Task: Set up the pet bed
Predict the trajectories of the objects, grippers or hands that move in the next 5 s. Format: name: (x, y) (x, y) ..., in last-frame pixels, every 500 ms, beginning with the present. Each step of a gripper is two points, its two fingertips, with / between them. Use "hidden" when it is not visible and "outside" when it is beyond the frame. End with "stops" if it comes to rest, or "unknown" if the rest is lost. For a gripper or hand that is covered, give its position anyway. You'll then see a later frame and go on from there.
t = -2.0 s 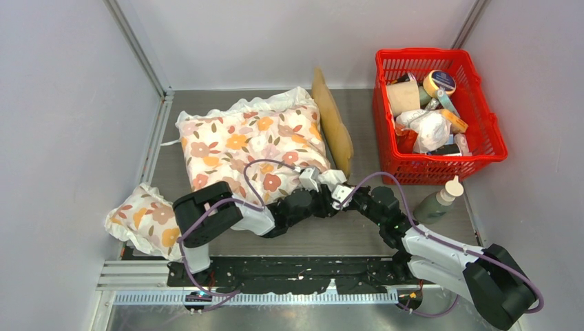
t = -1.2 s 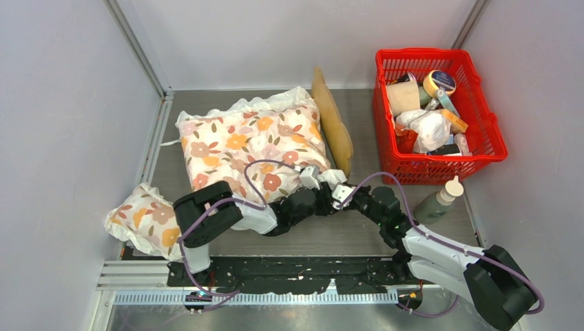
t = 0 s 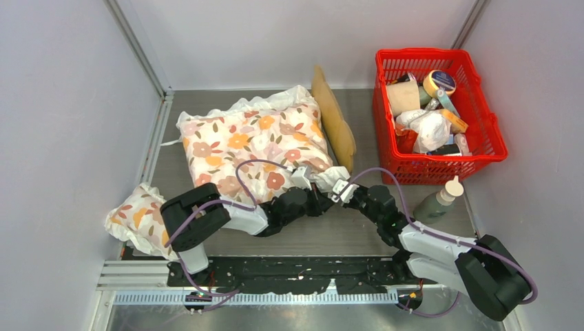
robot's left gripper: (333, 200)/(333, 200) (331, 200)/(331, 200) (332, 197)/(332, 197) (331, 191)/(331, 191) (334, 180)/(334, 180) (338, 171)/(338, 171) (333, 166)/(333, 166) (330, 164)/(330, 164) (331, 170)/(332, 170) (323, 175)/(335, 184) (259, 149)/(276, 154)
robot's right gripper: (347, 184)/(348, 184) (354, 177)/(354, 177) (360, 174)/(360, 173) (362, 170)/(363, 170) (356, 193)/(357, 193) (362, 197)/(362, 197) (366, 196)/(366, 196) (370, 198)/(370, 198) (369, 196)/(373, 199) (362, 181)/(376, 187) (341, 132)/(365, 130)

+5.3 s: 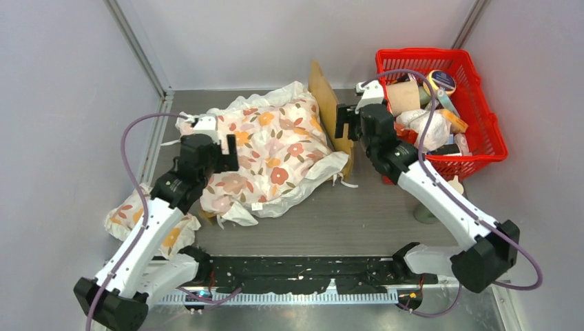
large floral cushion with white ruffle: (257, 151) (254, 146) (249, 140) (249, 140) (249, 140) (249, 140) (261, 149) (285, 164) stops
wooden pet bed frame: (269, 148) (263, 142) (258, 136) (258, 135) (258, 135) (258, 134) (273, 140) (296, 153) stops
robot's left gripper: (206, 154)/(235, 154) (204, 187)/(218, 182) (222, 193)/(236, 187) (181, 170)/(204, 156) (169, 130)/(191, 120) (173, 121)/(188, 114) (193, 144)/(200, 139) (218, 168)/(226, 164) (200, 166)/(216, 158) (224, 163)/(235, 158) (226, 168)/(232, 165)
robot's right gripper: (338, 122)/(364, 118) (340, 127)/(343, 126) (328, 104)/(331, 103) (329, 101)/(332, 98) (333, 97)/(351, 93) (316, 159)/(331, 155) (318, 170)/(335, 168) (327, 172)/(347, 173) (344, 174)/(366, 178) (335, 173)/(356, 179) (328, 174)/(347, 179)

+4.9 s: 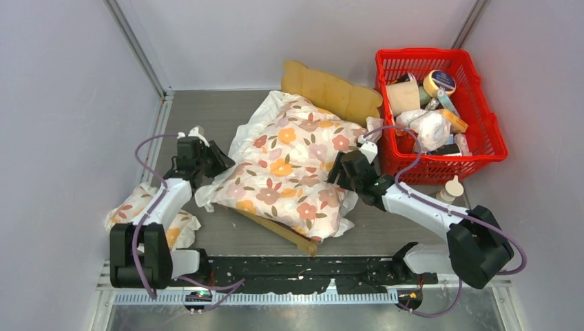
large floral cushion with white ruffle: (287, 165) (279, 158) (281, 151) (292, 150) (294, 150) (294, 150) (294, 150) (296, 149) (280, 143) (271, 140) (271, 140)
wooden pet bed frame: (298, 156) (285, 149) (282, 139) (292, 136) (294, 136) (294, 136) (294, 136) (294, 135) (274, 132) (262, 131) (262, 131)
robot's left gripper: (229, 166)/(234, 163) (217, 178)/(222, 174) (232, 186)/(237, 182) (253, 192)/(259, 188) (215, 150)/(234, 146) (202, 94)/(217, 95) (221, 76)/(230, 80) (227, 90)/(228, 91) (190, 104)/(194, 104) (166, 114)/(184, 111) (224, 146)/(239, 152)
robot's right gripper: (330, 175)/(348, 180) (317, 163)/(335, 164) (308, 129)/(326, 126) (326, 101)/(350, 95) (316, 182)/(336, 175) (324, 204)/(342, 198) (329, 220)/(346, 216) (334, 212)/(352, 208) (333, 187)/(352, 183) (330, 167)/(352, 163) (323, 200)/(338, 193)

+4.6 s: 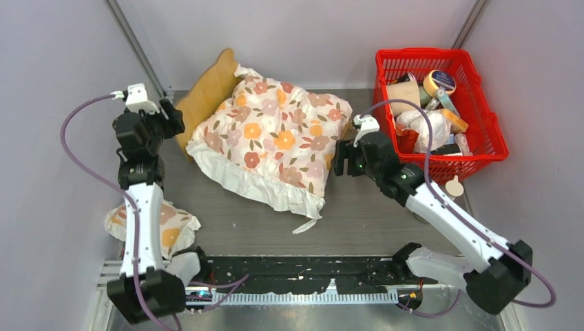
robot's left gripper: (162, 115)/(182, 111) (246, 173)/(259, 182) (288, 201)/(294, 220) (303, 200)/(307, 219) (308, 201)/(308, 201) (304, 172)/(304, 172) (301, 169)/(301, 169) (296, 156)/(297, 156) stops
robot's right gripper: (332, 164)/(353, 160) (317, 213)/(330, 205) (328, 199)/(348, 195) (336, 193)/(358, 190) (328, 201)/(349, 196) (326, 208)/(336, 205) (320, 195)/(330, 193) (315, 190)/(327, 186) (306, 183)/(317, 178) (304, 183)/(313, 179) (307, 198)/(315, 195)

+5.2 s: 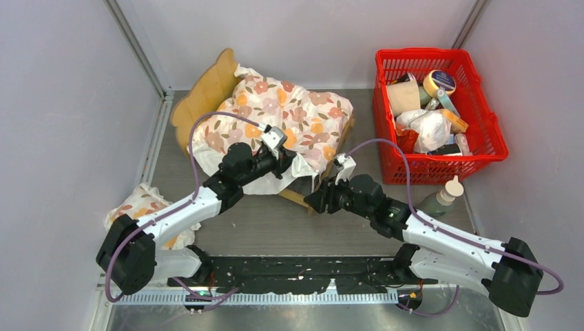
robot's right gripper: (305, 200)/(313, 196) (301, 204)/(309, 201) (308, 200)/(316, 198) (304, 196)/(312, 194) (302, 187)/(302, 187) (301, 174)/(302, 174) (301, 181)/(301, 181) (301, 188)/(301, 187) (294, 181)/(294, 181) (297, 190)/(298, 190) (300, 188)/(301, 188)

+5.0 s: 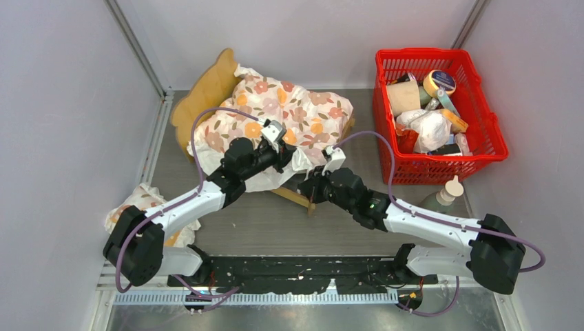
robot's left gripper: (299, 149)/(299, 149) (299, 149)/(299, 149) (299, 149)/(299, 149) (297, 148)/(297, 148) (296, 147)/(296, 147) (296, 148)/(296, 148) (293, 160)/(293, 160) (293, 170)/(293, 170) (290, 176)/(291, 177) (264, 161)/(283, 177) (254, 190)/(271, 201)
robot's right gripper: (300, 186)/(300, 186) (301, 192)/(301, 192) (303, 184)/(303, 184) (294, 184)/(295, 183) (293, 182)/(293, 182) (298, 190)/(299, 190) (300, 190)/(311, 187) (312, 191)/(322, 188) (308, 197)/(320, 194) (310, 198)/(326, 197) (300, 201)/(318, 200)

